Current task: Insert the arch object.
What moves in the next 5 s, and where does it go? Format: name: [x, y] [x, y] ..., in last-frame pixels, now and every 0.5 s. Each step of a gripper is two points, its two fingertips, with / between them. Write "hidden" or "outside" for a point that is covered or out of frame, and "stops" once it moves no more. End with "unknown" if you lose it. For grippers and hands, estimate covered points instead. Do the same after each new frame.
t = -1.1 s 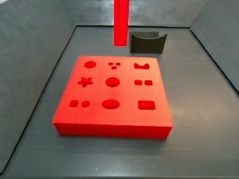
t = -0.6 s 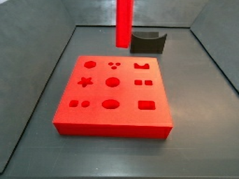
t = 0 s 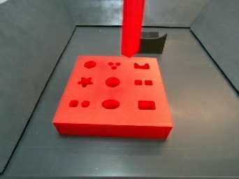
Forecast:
red arch peg: [133, 22] [140, 33] [141, 35] [143, 37] [142, 34] [140, 27] [140, 27] [145, 28] [148, 30] [148, 33] [148, 36]
gripper: outside [151, 15]/[138, 11] [148, 29]/[141, 23] [146, 29]/[145, 23] [145, 15]/[145, 11] [142, 11]/[143, 6] [141, 13]/[141, 7] [150, 13]/[147, 8] [151, 15]/[148, 9] [151, 18]/[149, 12] [150, 23]/[149, 17]

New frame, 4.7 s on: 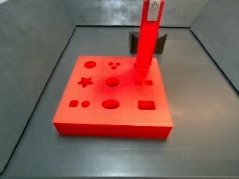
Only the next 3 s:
red arch peg: [149, 34] [148, 37] [147, 39] [146, 39] [146, 39] [146, 39] [144, 44]
gripper: [152, 20]/[150, 14] [149, 24]/[148, 18] [150, 25]/[148, 19] [150, 26]/[147, 20] [150, 26]/[148, 20] [149, 26]/[148, 20] [147, 32]/[145, 25]

